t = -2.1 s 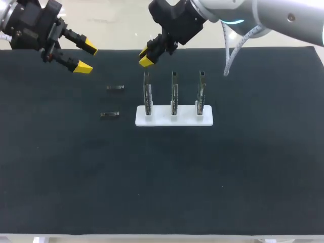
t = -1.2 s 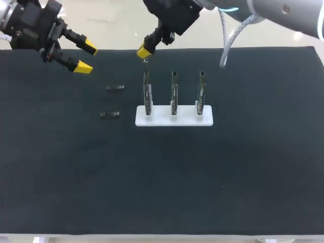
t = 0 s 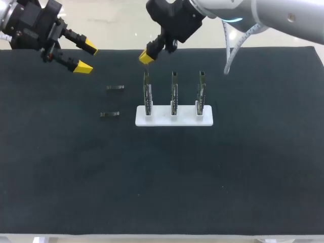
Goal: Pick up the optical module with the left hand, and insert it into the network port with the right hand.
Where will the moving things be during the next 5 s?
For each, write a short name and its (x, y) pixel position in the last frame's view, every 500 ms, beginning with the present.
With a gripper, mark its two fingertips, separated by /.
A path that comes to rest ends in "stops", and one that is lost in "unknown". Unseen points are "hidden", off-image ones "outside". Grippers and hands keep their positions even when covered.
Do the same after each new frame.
small metal optical module: (146, 69) (146, 73) (146, 76) stops
robot's left gripper: (96, 50)/(90, 72) (96, 50)/(90, 72) (96, 50)/(90, 72) (96, 50)/(90, 72) (96, 50)/(90, 72) (96, 50)/(90, 72) (96, 50)/(90, 72) (96, 50)/(90, 72) (96, 50)/(90, 72) (89, 56)/(84, 78) (88, 69)/(86, 92)
robot's right gripper: (143, 61)/(143, 61) (143, 66)/(143, 66) (144, 70)/(144, 70) (144, 71)/(144, 71) (144, 58)/(144, 58) (163, 40)/(163, 40) (206, 41)/(206, 41) (223, 49)/(222, 46) (224, 58)/(220, 39) stops

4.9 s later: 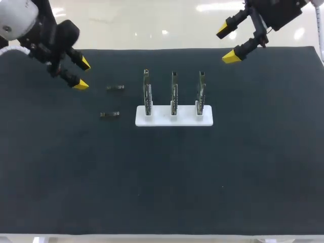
small metal optical module: (110, 114) (110, 114) (110, 114) (110, 114) (110, 114) (110, 114) (110, 114) (110, 114) (110, 112) (110, 102) (104, 83)
robot's left gripper: (87, 66)/(85, 89) (90, 83)/(87, 105) (92, 91)/(90, 112) (99, 90)/(97, 111) (100, 94)/(98, 115) (100, 97)/(100, 118) (101, 102)/(100, 123) (103, 105)/(102, 126) (104, 112)/(104, 121) (105, 101)/(104, 110) (103, 84)/(100, 94)

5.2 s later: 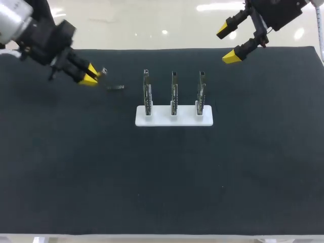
small metal optical module: (100, 74) (67, 48) (54, 39) (79, 42) (104, 44) (126, 48) (144, 49) (154, 50) stops
robot's left gripper: (98, 75)/(94, 86) (73, 51)/(67, 63) (62, 43)/(56, 55) (71, 39)/(65, 51) (111, 42)/(106, 54) (132, 52)/(129, 63) (152, 53)/(149, 63) (161, 55)/(159, 64) stops
robot's right gripper: (225, 60)/(220, 38) (225, 60)/(220, 38) (225, 60)/(220, 38) (225, 60)/(220, 38) (225, 60)/(220, 38) (225, 60)/(220, 38) (225, 60)/(220, 38) (225, 60)/(220, 38) (225, 60)/(220, 38) (211, 47)/(209, 27) (165, 46)/(172, 27)

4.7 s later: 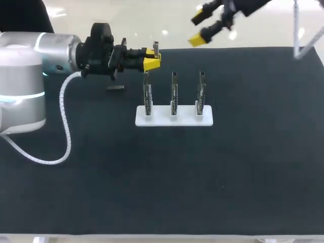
robot's left gripper: (161, 55)/(159, 64) (161, 55)/(159, 64) (161, 55)/(159, 64) (161, 55)/(159, 64) (161, 55)/(159, 64) (161, 55)/(159, 64) (161, 55)/(159, 64) (162, 50)/(158, 69) (161, 50)/(157, 73) (132, 43)/(125, 65) (103, 35)/(95, 58)
robot's right gripper: (191, 43)/(193, 24) (159, 49)/(168, 29) (156, 56)/(163, 37) (155, 49)/(159, 39) (150, 50)/(153, 41) (153, 52)/(155, 45) stops

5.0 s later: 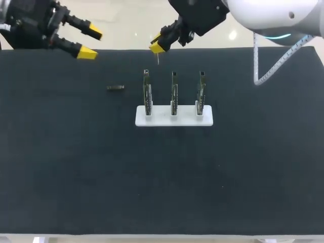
small metal optical module: (157, 54) (158, 55) (166, 53) (171, 55) (171, 56) (172, 59) (173, 61) (174, 62) stops
robot's left gripper: (103, 35)/(95, 58) (96, 37)/(88, 57) stops
robot's right gripper: (154, 50)/(155, 46) (155, 50)/(156, 47) (163, 49)/(163, 45) (168, 52)/(168, 48) (169, 54)/(169, 50) (169, 57)/(169, 53) (171, 58)/(171, 54) (173, 59)/(173, 56) stops

